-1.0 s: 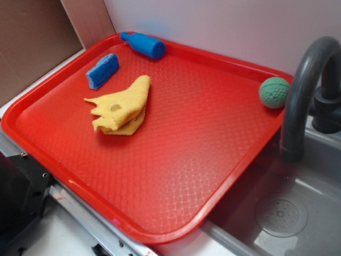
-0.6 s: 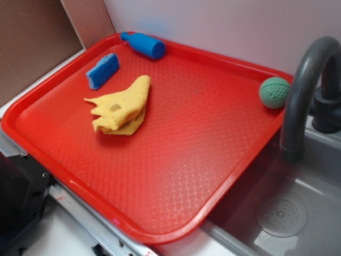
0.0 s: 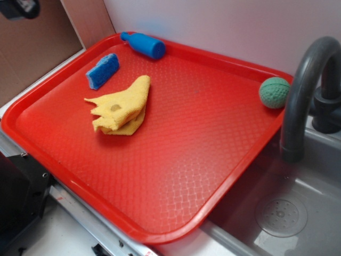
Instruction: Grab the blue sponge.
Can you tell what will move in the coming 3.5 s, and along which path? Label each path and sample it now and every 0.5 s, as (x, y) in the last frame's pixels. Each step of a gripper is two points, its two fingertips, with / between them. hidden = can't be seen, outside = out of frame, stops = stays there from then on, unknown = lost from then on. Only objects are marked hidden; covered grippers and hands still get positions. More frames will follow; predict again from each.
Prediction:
blue sponge: (103, 71) (103, 71) (103, 71) (103, 71) (103, 71) (106, 71) (99, 52) (88, 23)
robot's right gripper: (1, 17)/(36, 12) (45, 28)/(80, 21) (68, 43)/(100, 36) (83, 64)/(114, 58) (95, 78)/(125, 75) (107, 77)/(125, 76) (100, 67)/(117, 66) (101, 28)/(121, 24)

